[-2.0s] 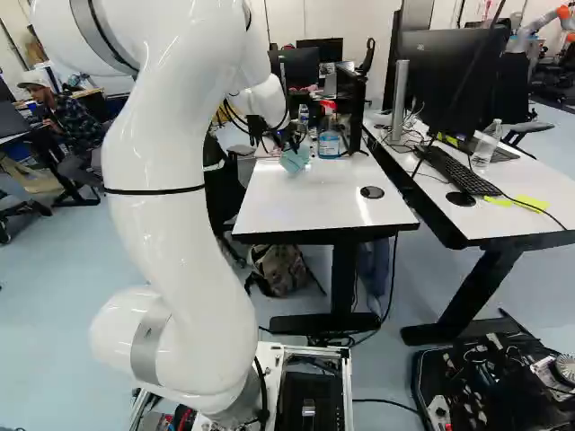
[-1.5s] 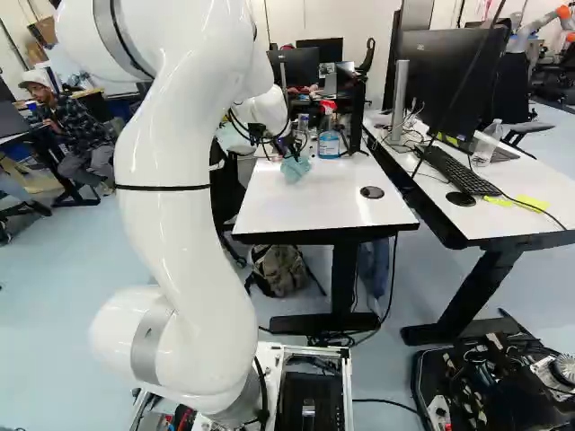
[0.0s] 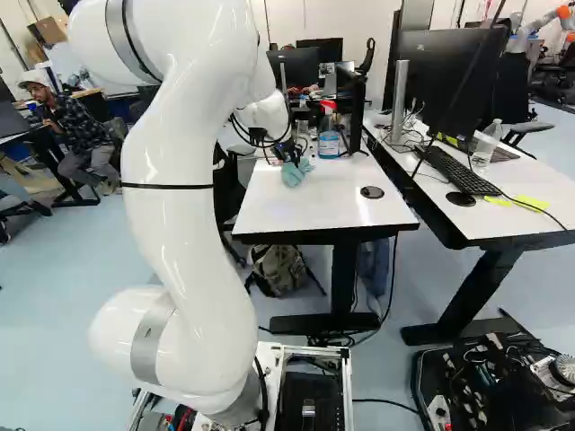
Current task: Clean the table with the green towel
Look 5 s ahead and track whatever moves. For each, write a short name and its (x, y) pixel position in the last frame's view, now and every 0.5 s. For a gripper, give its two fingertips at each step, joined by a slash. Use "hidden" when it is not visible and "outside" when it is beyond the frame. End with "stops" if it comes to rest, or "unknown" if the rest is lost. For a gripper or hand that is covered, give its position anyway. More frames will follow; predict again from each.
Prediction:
green towel: (296, 172) (295, 173) (296, 172) (299, 169) (304, 170) (299, 171) (297, 170) (297, 166) (306, 167) stops
robot's right gripper: (293, 174)/(298, 175) (292, 179)/(298, 179) (293, 176)/(298, 177) (297, 172)/(302, 172) (304, 175)/(309, 175) (298, 175)/(303, 175) (293, 174)/(298, 174) (295, 170)/(300, 170) (305, 171)/(310, 171) stops

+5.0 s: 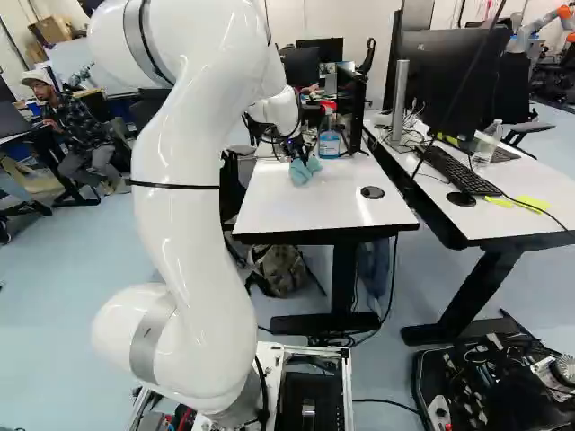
green towel: (304, 170) (300, 167) (295, 166) (291, 169) (291, 169) (293, 160) (293, 157) (294, 160) (296, 166) (296, 169) (296, 171)
robot's right gripper: (302, 173)/(307, 173) (297, 170)/(303, 170) (293, 170)/(299, 170) (290, 172)/(297, 173) (290, 172)/(297, 172) (292, 159)/(298, 160) (292, 155)/(297, 155) (292, 162)/(298, 162) (294, 166)/(299, 166) (294, 168)/(299, 169) (293, 173)/(298, 173)

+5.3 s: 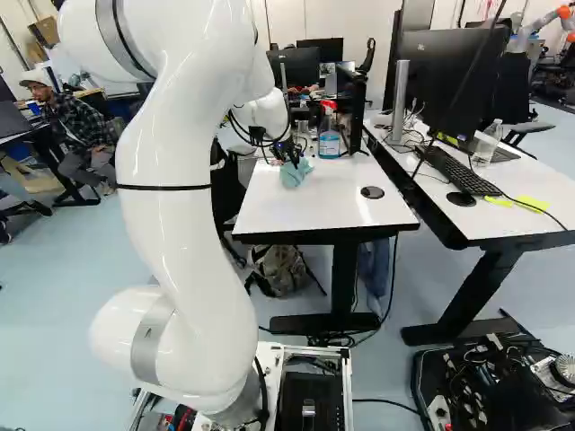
green towel: (295, 172) (294, 173) (296, 170) (305, 170) (306, 171) (302, 171) (299, 170) (300, 169) (309, 168) (306, 171) (304, 170)
robot's right gripper: (292, 176)/(298, 176) (292, 177)/(297, 178) (294, 172)/(299, 173) (304, 171)/(309, 172) (306, 175)/(311, 176) (295, 178)/(300, 179) (290, 174)/(295, 175) (297, 170)/(302, 170) (308, 170)/(313, 171) (305, 174)/(310, 175) (301, 173)/(306, 173)

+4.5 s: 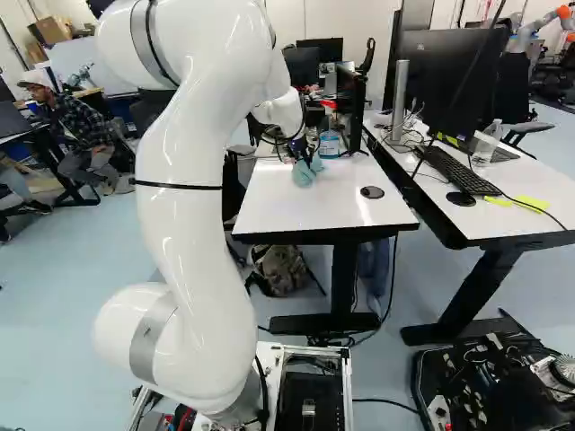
green towel: (306, 171) (304, 170) (298, 167) (291, 168) (282, 174) (276, 182) (274, 193) (271, 203) (270, 212) stops
robot's right gripper: (305, 174)/(310, 175) (301, 173)/(306, 173) (297, 170)/(303, 170) (290, 171)/(295, 171) (280, 175)/(287, 175) (272, 185)/(278, 186) (265, 197)/(272, 197) (265, 197)/(272, 198) (251, 194)/(284, 196) stops

